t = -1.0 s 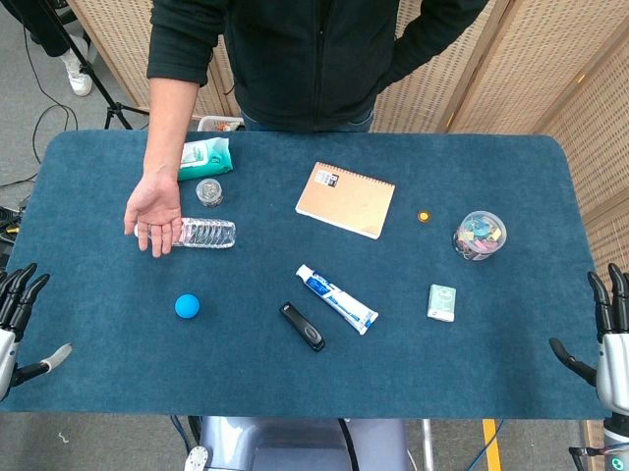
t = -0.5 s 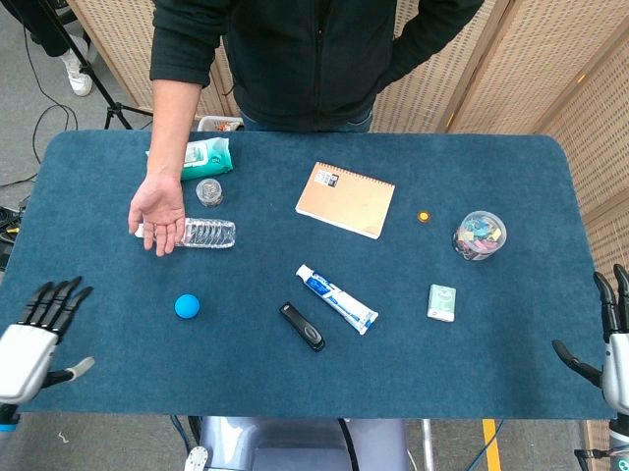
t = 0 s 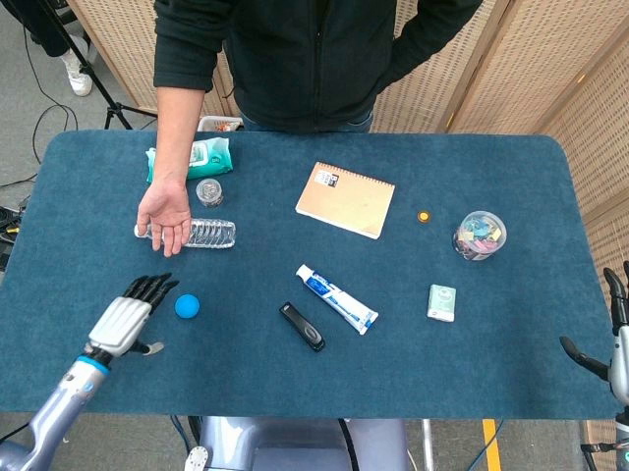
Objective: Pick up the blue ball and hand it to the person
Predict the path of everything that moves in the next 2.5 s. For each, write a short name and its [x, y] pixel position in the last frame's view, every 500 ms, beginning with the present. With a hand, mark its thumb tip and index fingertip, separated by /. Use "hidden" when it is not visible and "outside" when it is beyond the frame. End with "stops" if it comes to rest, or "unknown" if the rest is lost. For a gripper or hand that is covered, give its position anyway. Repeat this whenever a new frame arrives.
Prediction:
blue ball: [187, 306] [187, 306] [173, 305] [163, 266] [159, 235] [158, 228]
left robot hand: [162, 345]/[178, 282] [194, 328]/[207, 288] [185, 313]/[185, 302] [178, 276]/[172, 272] [176, 243]/[171, 240] [168, 244]/[160, 186]

